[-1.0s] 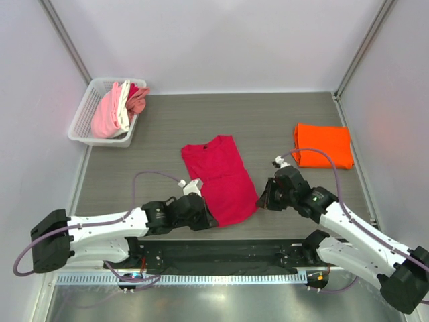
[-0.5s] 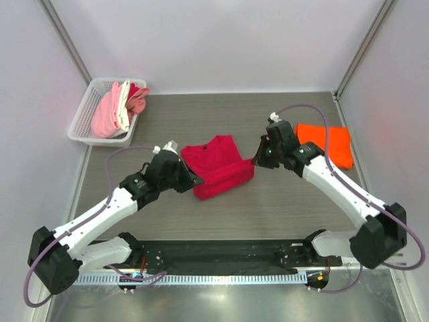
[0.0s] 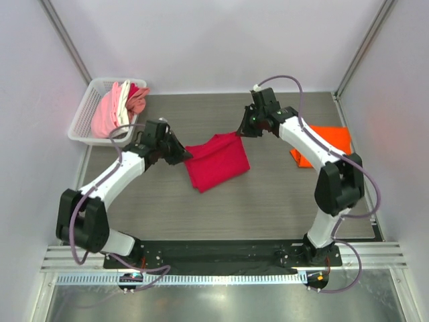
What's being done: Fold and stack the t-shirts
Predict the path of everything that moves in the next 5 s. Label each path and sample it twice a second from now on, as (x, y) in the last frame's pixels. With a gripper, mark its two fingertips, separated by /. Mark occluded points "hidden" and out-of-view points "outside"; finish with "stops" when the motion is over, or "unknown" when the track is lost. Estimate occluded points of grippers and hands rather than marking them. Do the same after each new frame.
crimson red t-shirt: (217, 161) (212, 156) (212, 156) (213, 156) (227, 153) (275, 147) (316, 144) (321, 145) (329, 141) (332, 138) (332, 138)
robot's left gripper: (191, 156)/(191, 156) (175, 156)/(190, 143) (174, 168)/(189, 155) (188, 159)/(196, 152) (199, 153)/(200, 152) (260, 136)/(261, 136) (298, 138)/(299, 138) (303, 134)/(303, 134) (312, 132)/(313, 132) (318, 128)/(319, 127) (280, 131)/(295, 123)
robot's right gripper: (238, 134)/(239, 134) (224, 122)/(240, 126) (222, 138)/(235, 141) (221, 141)/(229, 143) (230, 142)/(230, 142) (301, 128)/(301, 128) (341, 141)/(341, 141) (345, 138)/(345, 139) (354, 132)/(354, 132) (359, 129)/(359, 129) (342, 119)/(357, 132)

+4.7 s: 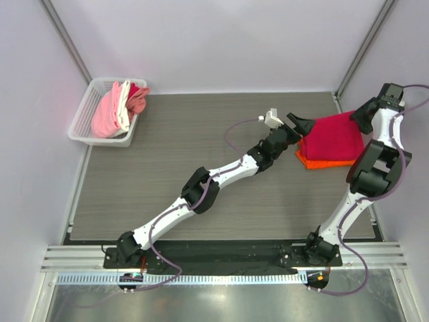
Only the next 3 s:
robot's left gripper: (300, 128)/(313, 120) (272, 124)/(290, 117) (238, 109)/(256, 102) (223, 112)/(243, 105) (184, 124)/(207, 120) (160, 147)/(183, 141) (147, 171)/(169, 164)
robot's right gripper: (352, 121)/(359, 129) (345, 120)/(361, 132) (322, 144)/(325, 146) (318, 146)/(325, 150) (261, 119)/(281, 124) (268, 133)/(290, 137) (277, 156)/(298, 163)

